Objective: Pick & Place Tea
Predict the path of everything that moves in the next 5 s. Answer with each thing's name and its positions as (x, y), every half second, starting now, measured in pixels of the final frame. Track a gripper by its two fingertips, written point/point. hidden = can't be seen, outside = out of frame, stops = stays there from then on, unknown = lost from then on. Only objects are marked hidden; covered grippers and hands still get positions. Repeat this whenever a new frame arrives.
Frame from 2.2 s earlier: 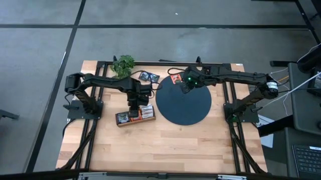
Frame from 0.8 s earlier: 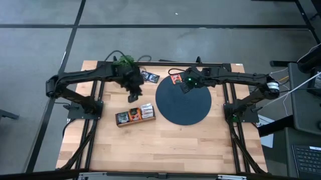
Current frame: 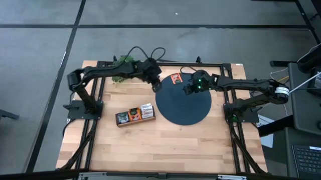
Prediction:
dark tea packet: hidden (154, 78) (154, 78) (154, 78) (154, 79) (155, 82) (156, 87) stops
round dark blue mat: (184, 98) (184, 98) (184, 98) (184, 98) (184, 98) (185, 99) (189, 102) stops
robot's left gripper: (160, 81)/(162, 83) (154, 68)/(156, 70) (154, 68)/(156, 69) (152, 73)/(154, 74) (152, 79)/(154, 80) (152, 85)/(153, 86) (155, 90)/(157, 91) (151, 83)/(153, 85) (150, 89)/(151, 90) (149, 92)/(149, 92) (149, 93)/(149, 93)
robot's right gripper: (183, 89)/(186, 88) (177, 85)/(180, 83) (169, 82)/(171, 79) (170, 81)/(172, 79) (170, 81)/(172, 79) (171, 83)/(173, 81) (173, 87)/(175, 86) (172, 86)/(174, 85) (171, 85)/(174, 84) (165, 88)/(167, 88) (162, 89)/(165, 89)

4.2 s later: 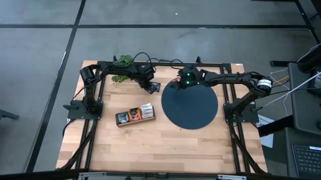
robot's left gripper: (148, 91)/(149, 92) (149, 92)/(149, 93) (149, 93)/(150, 93) (151, 94)/(151, 94) (153, 94)/(153, 94) (149, 85)/(150, 85) (150, 80)/(150, 80) (147, 88)/(148, 90) (147, 89)/(147, 91) (150, 83)/(150, 86) (149, 85)/(149, 87)
robot's right gripper: (170, 87)/(173, 86) (162, 85)/(165, 85) (160, 88)/(163, 89) (160, 89)/(162, 89) (160, 89)/(162, 89) (160, 90)/(160, 90) (154, 90)/(154, 90) (153, 85)/(153, 85) (156, 87)/(156, 87) (152, 85)/(152, 85) (150, 85)/(150, 85)

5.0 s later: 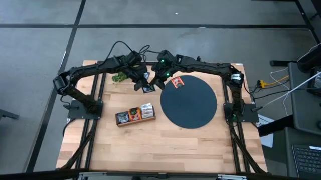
dark tea packet: (148, 88) (147, 81) (146, 74) (143, 68) (141, 65) (141, 66) (142, 67) (143, 70) (144, 76) (146, 82) (146, 86)
robot's left gripper: (149, 85)/(149, 87) (148, 87)/(148, 87) (148, 78)/(148, 78) (141, 66)/(141, 66) (141, 65)/(141, 65) (141, 65)/(141, 65) (141, 64)/(141, 64) (140, 63)/(140, 63) (139, 66)/(139, 67) (140, 75)/(140, 75) (139, 77)/(138, 79)
robot's right gripper: (150, 85)/(150, 85) (150, 85)/(150, 84) (154, 86)/(155, 83) (148, 78)/(148, 76) (143, 71)/(143, 70) (144, 73)/(144, 73) (144, 73)/(144, 73) (146, 75)/(146, 75) (151, 78)/(151, 78) (153, 88)/(153, 88) (151, 92)/(151, 92)

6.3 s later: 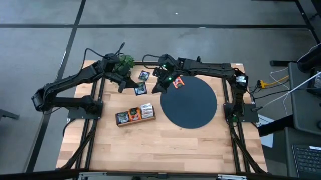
dark tea packet: (140, 89) (134, 99) (128, 109) (123, 118) (122, 119) stops
robot's left gripper: (139, 87)/(139, 87) (124, 95)/(124, 95) (123, 112)/(123, 112) (122, 115)/(122, 115) (122, 116)/(122, 116) (120, 118)/(121, 119) (123, 111)/(124, 113) (132, 103)/(133, 104) (144, 92)/(145, 93) (146, 77)/(148, 78) (144, 76)/(145, 77)
robot's right gripper: (152, 93)/(153, 91) (159, 90)/(160, 88) (163, 87)/(163, 85) (163, 87)/(164, 84) (163, 87)/(164, 84) (163, 87)/(164, 84) (168, 84)/(169, 81) (170, 83)/(171, 80) (173, 88)/(174, 86) (169, 84)/(171, 82) (162, 77)/(164, 75)

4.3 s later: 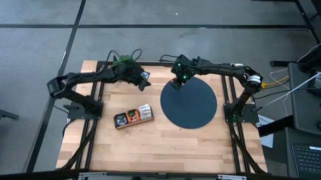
dark tea packet: (144, 76) (144, 76) (144, 76) (148, 83) (152, 91) (155, 95) (157, 96) (157, 95) (156, 95) (156, 96) (156, 100)
robot's left gripper: (150, 84)/(151, 85) (143, 73)/(145, 75) (142, 75)/(142, 75) (143, 81)/(143, 81) (147, 90)/(147, 90) (152, 97)/(152, 97) (154, 99)/(154, 99) (155, 100)/(155, 100) (152, 97)/(152, 97) (153, 99)/(153, 99) (152, 102)/(152, 102)
robot's right gripper: (171, 86)/(173, 84) (165, 80)/(167, 79) (162, 76)/(163, 74) (162, 76)/(163, 74) (164, 81)/(166, 80) (166, 89)/(168, 87) (166, 96)/(168, 95) (164, 95)/(166, 94) (163, 94)/(165, 93) (163, 92)/(165, 91) (161, 97)/(164, 97)

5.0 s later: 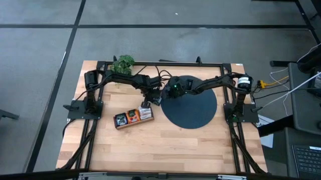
dark tea packet: (156, 100) (154, 96) (154, 96) (154, 96) (154, 96) (154, 96) (154, 96) (153, 95) (152, 87) (150, 74) (149, 62)
robot's left gripper: (152, 102)/(152, 102) (151, 96)/(151, 96) (151, 97)/(151, 97) (151, 99)/(151, 99) (151, 99)/(150, 99) (151, 100)/(151, 100) (151, 99)/(151, 100) (149, 95)/(149, 95) (148, 83)/(148, 83) (140, 67)/(140, 67) (137, 69)/(137, 68)
robot's right gripper: (161, 97)/(164, 97) (161, 97)/(164, 97) (161, 97)/(164, 97) (161, 97)/(164, 97) (162, 93)/(164, 93) (158, 93)/(161, 93) (158, 94)/(160, 94) (158, 94)/(158, 94) (155, 89)/(155, 89) (157, 74)/(157, 74) (155, 62)/(155, 62)

